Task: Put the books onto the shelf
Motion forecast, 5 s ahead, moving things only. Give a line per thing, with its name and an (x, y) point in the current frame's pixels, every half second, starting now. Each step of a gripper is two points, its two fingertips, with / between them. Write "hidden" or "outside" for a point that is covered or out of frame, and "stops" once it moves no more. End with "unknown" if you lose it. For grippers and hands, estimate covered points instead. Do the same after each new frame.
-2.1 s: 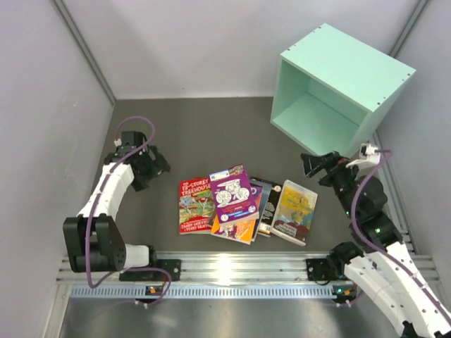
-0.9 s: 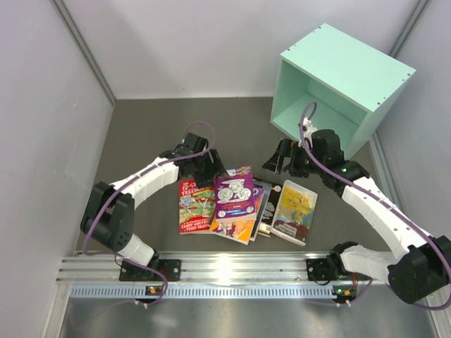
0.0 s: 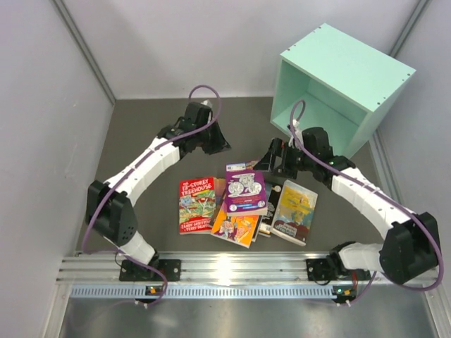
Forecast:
purple paperback book: (246, 189) (246, 189) (247, 188) (246, 182) (242, 167) (240, 144) (283, 72) (329, 33) (324, 39) (321, 40) (319, 41)
robot's left gripper: (230, 148)/(230, 148) (223, 169)/(223, 169) (226, 179)/(226, 179) (229, 175)/(229, 175) (231, 169)/(231, 169) (216, 142)/(216, 142) (194, 146)/(194, 146) (191, 158)/(191, 158) (191, 160)/(191, 160) (194, 163)/(194, 163) (203, 178)/(213, 174)
robot's right gripper: (254, 168)/(271, 173) (253, 172)/(269, 178) (249, 165)/(260, 171) (250, 159)/(253, 162) (254, 171)/(258, 173) (250, 142)/(253, 143) (312, 33)/(315, 35) (347, 31)/(348, 35) (347, 21)/(351, 40) (365, 31)/(375, 49) (265, 109)/(281, 113)

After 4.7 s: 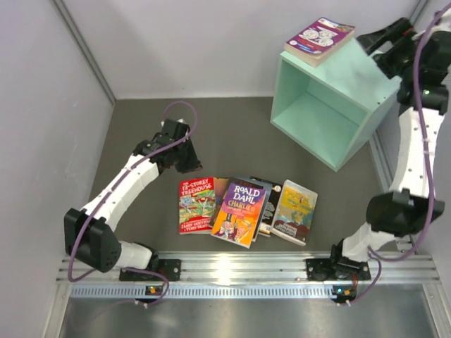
orange and purple Roald Dahl book: (238, 215) (238, 215) (238, 215) (238, 215) (238, 215) (240, 216) (244, 218) (247, 220) (256, 186) (287, 94) (320, 19)
robot's left gripper: (200, 168)/(201, 168) (214, 185)/(224, 182) (225, 204)/(236, 203) (229, 207)/(240, 206) (223, 197)/(234, 196) (220, 205)/(230, 205) (226, 207)/(236, 205) (231, 209)/(240, 207) (238, 191)/(247, 190) (225, 177)/(234, 175) (220, 188)/(229, 187)
robot's right gripper: (355, 38)/(371, 55) (263, 187)/(281, 196) (265, 205)/(283, 213) (251, 202)/(268, 210) (249, 201)/(266, 209) (248, 201)/(265, 209) (250, 203)/(263, 209) (257, 209)/(261, 210) (267, 192)/(270, 192) (292, 78)/(294, 79) (348, 23)/(348, 25)

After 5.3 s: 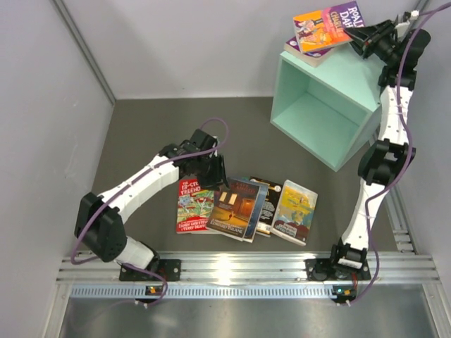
orange and purple Roald Dahl book: (329, 27) (328, 37) (348, 39) (343, 38) (335, 39) (329, 39) (322, 40) (321, 39) (321, 37) stops
robot's left gripper: (219, 190)/(228, 188) (222, 193)/(230, 191) (224, 192)/(232, 190) (231, 191)/(238, 189) (231, 191)/(238, 189) (228, 191)/(235, 189) (233, 186)/(240, 184) (235, 187)/(242, 186) (232, 187)/(240, 186) (231, 178)/(238, 176) (233, 167)/(240, 165)
robot's right gripper: (344, 30)/(343, 33) (346, 22)/(341, 39) (362, 24)/(361, 42) (356, 47)/(357, 50) (343, 20)/(343, 22) (346, 23)/(351, 40) (372, 54)/(376, 59) (334, 63)/(334, 63) (337, 53)/(337, 53) (344, 45)/(345, 45) (369, 53)/(377, 67)

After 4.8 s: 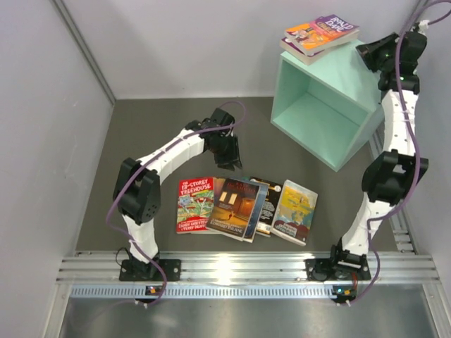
brown Edward Tulane book: (233, 209) (233, 209) (233, 209) (234, 209) (239, 202) (241, 165) (254, 148) (257, 132) (258, 130) (270, 97) (300, 27)
robot's left gripper: (234, 169)/(241, 168) (227, 169)/(235, 168) (214, 189)/(228, 188) (213, 208)/(231, 206) (227, 208)/(229, 207) (233, 162)/(235, 162) (241, 145)/(243, 144) (246, 132)/(247, 130) (245, 131)/(246, 130) (228, 137)/(243, 128) (212, 158)/(228, 149)
robot's right gripper: (359, 48)/(359, 49) (331, 74)/(351, 89) (271, 171)/(287, 182) (258, 182)/(273, 193) (261, 192)/(277, 202) (259, 171)/(274, 180) (264, 141)/(277, 151) (266, 135)/(275, 146) (268, 130)/(268, 131) (274, 96)/(274, 96) (309, 14)/(309, 16)

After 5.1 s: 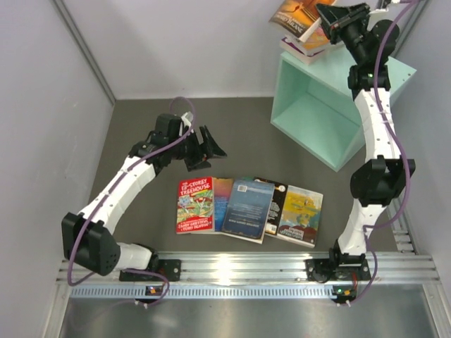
brown Edward Tulane book: (308, 7) (321, 15) (328, 25) (328, 32) (329, 34) (331, 33) (331, 33) (331, 33) (330, 32) (323, 30) (323, 32)
robot's right gripper: (317, 6)/(317, 8) (334, 17)/(334, 18) (334, 17)/(332, 32) (338, 16)/(338, 39) (323, 27)/(327, 50) (337, 38)/(342, 60) (357, 58)/(357, 58) (361, 42)/(361, 42) (361, 37)/(361, 37) (353, 32)/(353, 32) (350, 34)/(350, 34)

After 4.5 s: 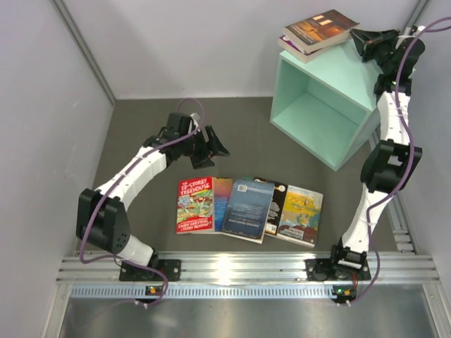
red Treehouse book: (195, 205) (195, 205) (195, 205) (195, 205) (195, 205) (195, 205) (195, 205) (195, 205) (195, 205) (193, 193) (191, 181)
robot's left gripper: (214, 164)/(229, 154) (216, 157)/(231, 148) (225, 91)/(238, 81) (233, 63)/(238, 48) (244, 71)/(247, 58) (245, 53)/(245, 53) (215, 86)/(221, 69) (168, 155)/(186, 140) (171, 214)/(188, 198) (185, 219)/(197, 204) (187, 202)/(190, 200)
robot's right gripper: (350, 32)/(350, 32) (353, 35)/(353, 36) (372, 40)/(369, 57) (330, 54)/(333, 64) (287, 90)/(288, 90) (299, 147)/(299, 147) (250, 160)/(266, 162) (217, 175)/(233, 180) (205, 187)/(224, 188) (200, 196)/(219, 197) (202, 195)/(220, 197)

